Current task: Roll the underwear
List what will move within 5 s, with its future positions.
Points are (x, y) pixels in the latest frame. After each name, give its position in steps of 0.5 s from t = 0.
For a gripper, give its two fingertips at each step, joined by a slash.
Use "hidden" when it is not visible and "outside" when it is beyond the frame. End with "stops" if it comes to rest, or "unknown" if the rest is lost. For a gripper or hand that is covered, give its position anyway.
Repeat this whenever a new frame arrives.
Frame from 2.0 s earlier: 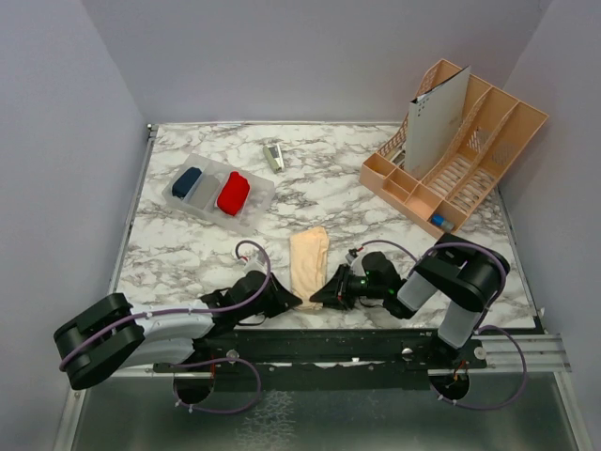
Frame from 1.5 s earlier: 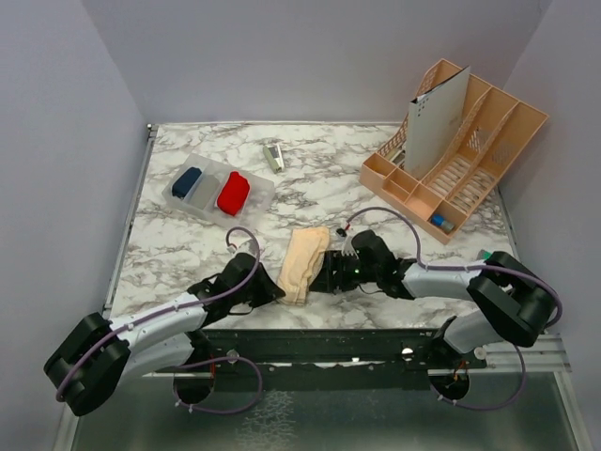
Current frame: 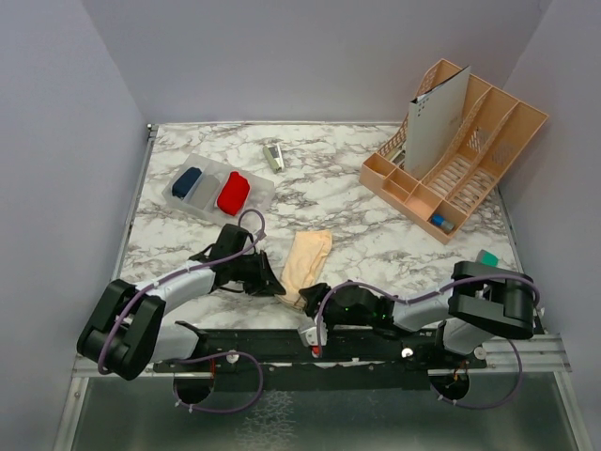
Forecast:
beige underwear: (305, 266) (305, 266) (305, 266) (306, 267) (310, 271) (315, 267) (316, 263) (316, 263) (317, 262) (321, 263) (325, 264)
robot's left gripper: (283, 292)/(284, 291) (285, 290)/(286, 290) (284, 292)/(285, 291) (280, 291)/(284, 289) (273, 285)/(288, 278) (273, 286)/(289, 279) (275, 284)/(291, 277) (287, 286)/(301, 282) (286, 280)/(299, 274) (294, 278)/(301, 276) (301, 273)/(306, 273)
robot's right gripper: (303, 307)/(298, 293) (300, 306)/(296, 296) (298, 304)/(296, 299) (295, 302)/(295, 299) (302, 306)/(302, 303) (310, 290)/(312, 288) (307, 287)/(309, 287) (310, 287)/(311, 288) (311, 288)/(312, 288) (312, 287)/(313, 289) (314, 285)/(323, 287)

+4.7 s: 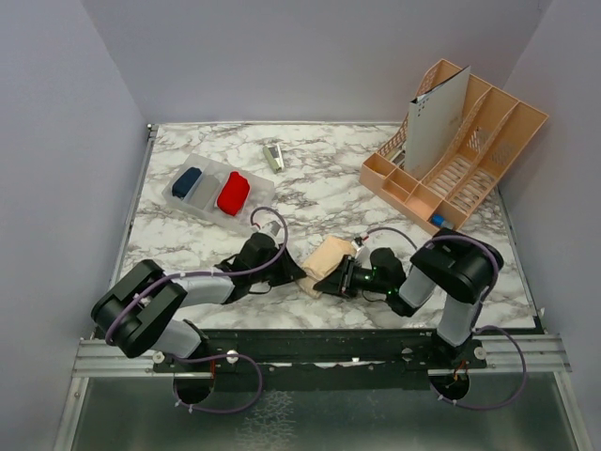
beige underwear: (324, 264) (326, 264) (324, 266) (321, 269) (319, 270) (318, 270) (319, 271) (314, 272) (311, 274) stops
robot's left gripper: (298, 276)/(302, 275) (301, 274)/(305, 273) (299, 277)/(303, 276) (299, 279)/(303, 278) (284, 284)/(304, 281) (289, 281)/(304, 276) (298, 277)/(299, 277) (291, 274)/(291, 274) (280, 283)/(281, 283) stops
robot's right gripper: (314, 288)/(317, 289) (322, 285)/(334, 283) (316, 272)/(328, 267) (311, 280)/(318, 277) (314, 284)/(315, 284) (312, 284)/(313, 284) (312, 285)/(314, 284) (313, 277)/(323, 268) (293, 314)/(296, 293) (284, 309)/(285, 294) (289, 300)/(290, 297)

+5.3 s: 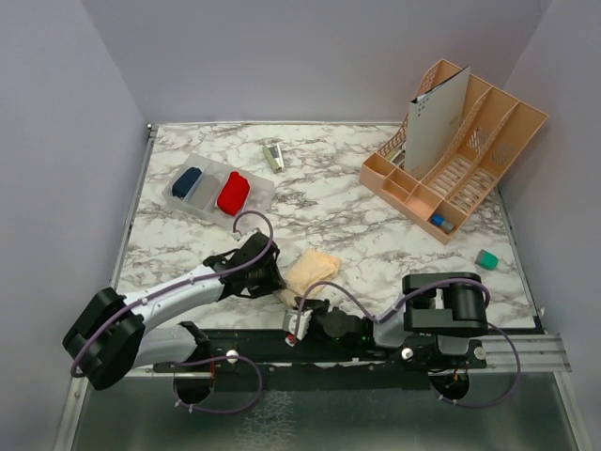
beige underwear: (310, 276) (323, 279) (324, 281) (308, 275) (293, 268) (281, 268) (281, 269) (281, 269) (281, 269) (283, 272) (286, 273)
robot's left gripper: (272, 289)/(284, 285) (270, 293)/(295, 282) (288, 290)/(306, 278) (298, 291)/(300, 290) (285, 280)/(285, 280) (251, 285)/(251, 285) (257, 288)/(258, 288) (258, 288)/(258, 288) (258, 289)/(259, 288) (251, 290)/(267, 279) (253, 292)/(273, 279)
robot's right gripper: (293, 302)/(294, 298) (305, 303)/(307, 300) (311, 307)/(313, 304) (311, 306)/(313, 303) (306, 311)/(314, 292) (293, 306)/(298, 285) (266, 314)/(265, 296) (266, 309)/(265, 292) (267, 299)/(267, 290) (276, 294)/(277, 292) (282, 291)/(282, 290)

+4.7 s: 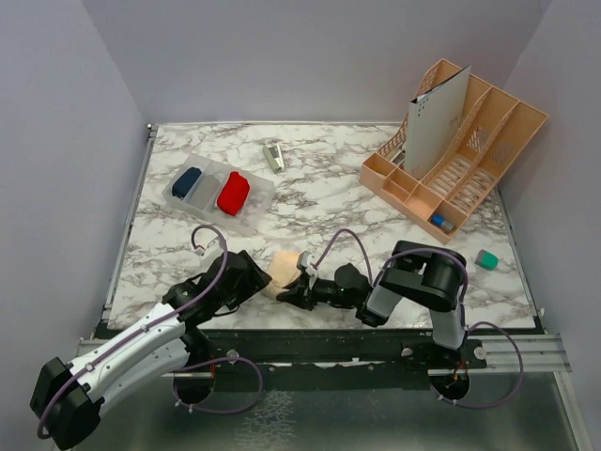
robot's left gripper: (249, 291)/(269, 277) (257, 291)/(276, 278) (260, 292)/(277, 282) (265, 286)/(276, 279) (269, 282)/(276, 277) (269, 281)/(276, 277) (270, 280)/(278, 275) (272, 279)/(279, 275) (271, 280)/(279, 276) (270, 280)/(278, 276) (259, 283)/(280, 270)
robot's right gripper: (278, 294)/(278, 293) (283, 287)/(284, 286) (286, 283)/(287, 283) (288, 282)/(289, 282) (289, 284)/(294, 282) (300, 287)/(308, 279) (307, 282)/(315, 269) (293, 300)/(293, 281) (289, 291)/(290, 274) (290, 284)/(290, 281) (287, 289)/(288, 287)

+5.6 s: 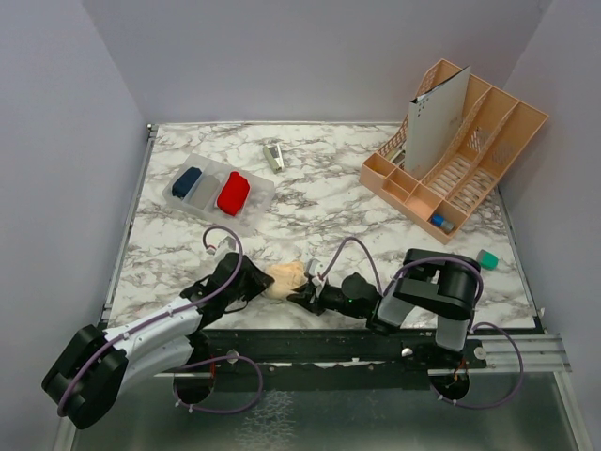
robot's left gripper: (266, 282)/(271, 278) (254, 284)/(275, 271) (250, 284)/(271, 273) (260, 289)/(278, 281) (270, 282)/(280, 277) stops
robot's right gripper: (287, 296)/(288, 295) (285, 294)/(286, 292) (294, 288)/(295, 288) (296, 286)/(297, 286) (296, 286)/(297, 286) (300, 284)/(305, 281) (311, 271)/(324, 255) (316, 273)/(333, 255) (304, 283)/(314, 254) (301, 296)/(306, 268) (288, 299)/(291, 273)

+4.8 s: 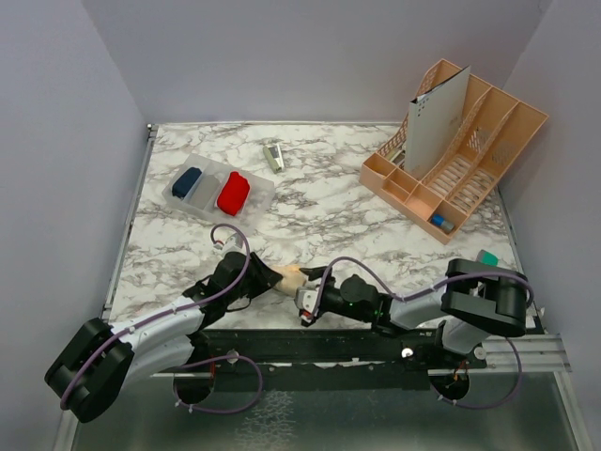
beige underwear: (288, 279) (288, 278) (288, 281) (287, 282) (288, 281) (291, 281) (294, 276) (296, 271) (287, 235) (269, 205) (262, 189)
robot's left gripper: (272, 280)/(279, 276) (271, 281)/(278, 277) (262, 285)/(281, 275) (263, 290)/(281, 280) (276, 284)/(290, 273) (282, 280)/(296, 270) (289, 273)/(299, 266) (294, 268)/(302, 264) (283, 246)/(291, 244) (250, 186)/(258, 184) (260, 185)/(266, 183)
robot's right gripper: (293, 299)/(298, 271) (290, 293)/(292, 279) (289, 292)/(290, 289) (288, 290)/(289, 288) (293, 288)/(294, 287) (297, 285)/(298, 285) (297, 284)/(298, 284) (298, 287)/(307, 284) (310, 279)/(326, 269) (322, 276)/(340, 264) (326, 280)/(345, 269)

